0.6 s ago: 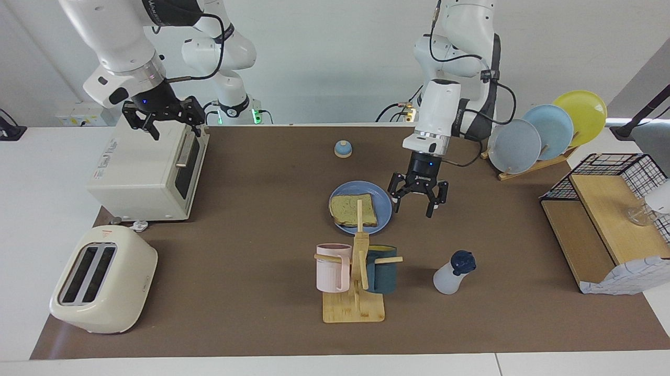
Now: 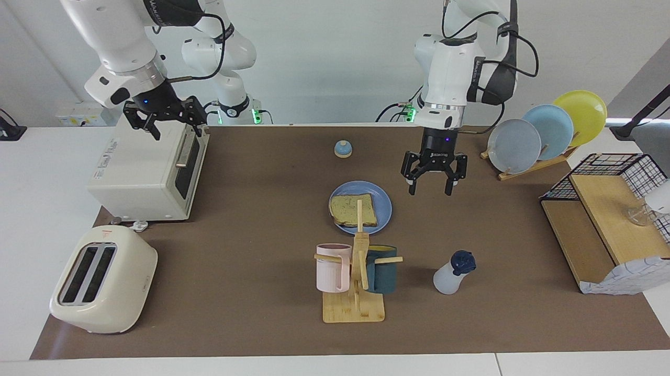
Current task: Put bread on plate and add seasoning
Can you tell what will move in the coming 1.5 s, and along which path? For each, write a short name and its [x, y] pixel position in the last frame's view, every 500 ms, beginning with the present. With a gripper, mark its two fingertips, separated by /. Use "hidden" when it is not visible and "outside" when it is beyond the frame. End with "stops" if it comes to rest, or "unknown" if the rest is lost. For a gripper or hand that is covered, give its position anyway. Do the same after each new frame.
robot's left gripper: [427, 186]/[462, 183] [486, 161]/[523, 159] [533, 148]/[568, 146] [525, 136]/[561, 135]

